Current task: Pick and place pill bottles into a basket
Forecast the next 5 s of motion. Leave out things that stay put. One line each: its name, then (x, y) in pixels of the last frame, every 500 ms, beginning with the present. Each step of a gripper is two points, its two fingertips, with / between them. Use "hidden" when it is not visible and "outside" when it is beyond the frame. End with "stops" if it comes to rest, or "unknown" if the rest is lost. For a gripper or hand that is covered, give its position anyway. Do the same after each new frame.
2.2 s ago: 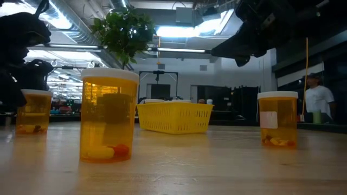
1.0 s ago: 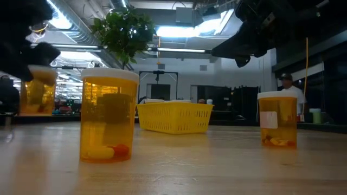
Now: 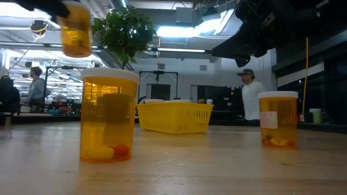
amber pill bottle: (75, 29) (123, 45) (153, 59) (161, 76) (164, 90) (164, 98) (164, 104) (164, 108) (165, 111) stops
robot's left gripper: (87, 28)/(69, 16) (129, 37)/(122, 31) (158, 56)/(155, 54) (165, 63)/(163, 60) (168, 84)/(166, 85) (166, 93)/(164, 95) (167, 98)/(165, 101) (166, 98)/(164, 101) (167, 97)/(164, 101) (161, 66)/(155, 65) (125, 53)/(119, 51)
robot's right gripper: (212, 53)/(212, 54) (212, 53)/(212, 54) (213, 54)/(212, 55) (212, 62)/(211, 63) (211, 62)/(211, 62) (211, 62)/(211, 62) (211, 62)/(211, 62) (211, 62)/(211, 62) (211, 62)/(211, 62) (211, 62)/(211, 62) (211, 69)/(211, 70)

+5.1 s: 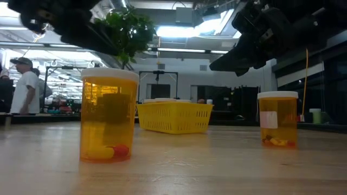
robot's left gripper: (118, 54)/(113, 53) (91, 61)/(91, 61) (91, 59)/(91, 59) (93, 56)/(93, 56) (95, 53)/(95, 53) stops
robot's right gripper: (211, 68)/(211, 69) (210, 67)/(210, 67) (210, 66)/(210, 67) (215, 57)/(209, 67) (224, 53)/(210, 70) (268, 41)/(250, 65) (319, 40)/(293, 66) (324, 92)/(300, 109) (301, 105)/(282, 113) (291, 111)/(270, 118) (279, 103)/(257, 109)

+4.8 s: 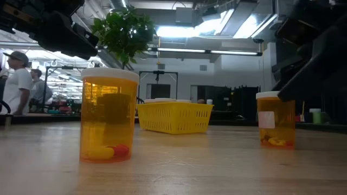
amber pill bottle with label: (277, 120) (277, 120) (277, 120) (274, 114) (259, 78) (242, 68) (225, 66) (207, 65) (201, 81) (198, 93) (197, 102)
robot's right gripper: (280, 106)/(260, 113) (281, 110)/(261, 115) (277, 111)/(263, 114) (275, 106)/(261, 111) (262, 64)/(250, 78) (240, 36)/(230, 51) (206, 36)/(206, 47) (201, 46)/(202, 56) (196, 71)/(199, 77) (194, 83)/(197, 86) (192, 95)/(195, 97)

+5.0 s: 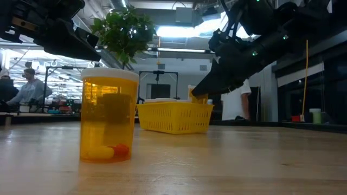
amber pill bottle with label: (197, 102) (198, 102) (198, 103) (198, 103) (196, 112) (194, 115) stops
robot's left gripper: (99, 59)/(99, 59) (99, 59)/(99, 59) (99, 59)/(99, 59) (99, 59)/(99, 59) (99, 59)/(99, 59) (99, 59)/(99, 59) (99, 59)/(99, 59) (100, 59)/(97, 58) (113, 58)/(102, 55) (110, 60)/(97, 49) (106, 51)/(80, 34)
robot's right gripper: (192, 95)/(195, 97) (193, 95)/(195, 97) (193, 96)/(195, 97) (194, 96)/(195, 97) (194, 96)/(195, 97) (194, 97)/(195, 97) (198, 62)/(199, 66) (211, 56)/(211, 57) (216, 62)/(216, 62) (217, 62)/(217, 63) (230, 52)/(230, 52)

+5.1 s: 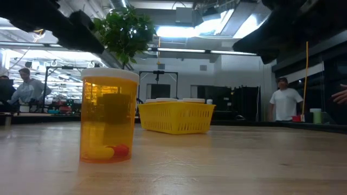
amber pill bottle: (108, 115) (108, 115) (108, 115) (115, 115) (115, 115) (124, 115) (122, 115) (121, 95) (124, 77) (150, 62) (171, 52)
robot's left gripper: (102, 51)/(73, 33) (108, 72)/(69, 56) (117, 92)/(88, 83) (126, 100)/(103, 92) (130, 97)/(109, 88) (136, 100)/(120, 94) (135, 99)/(119, 96) (134, 99)/(117, 96) (136, 63)/(112, 49) (157, 27)/(146, 11) (174, 46)/(172, 41)
robot's right gripper: (234, 50)/(234, 50) (248, 41)/(247, 41) (253, 36)/(252, 37) (253, 37)/(252, 37) stops

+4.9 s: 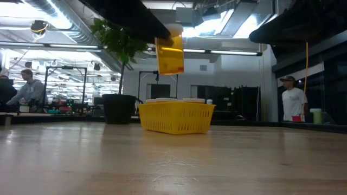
amber pill bottle: (170, 50) (175, 61) (176, 71) (174, 82) (177, 96) (178, 102) (178, 103) (178, 103) (178, 103) (178, 112) (178, 114)
robot's left gripper: (172, 43)/(168, 36) (178, 58)/(178, 55) (176, 66)/(176, 63) (178, 69)/(178, 65) (177, 89)/(177, 89) (180, 95)/(180, 95) (180, 95)/(180, 95) (180, 95)/(180, 96) (180, 95)/(180, 96) (180, 95)/(180, 96) (180, 74)/(179, 73)

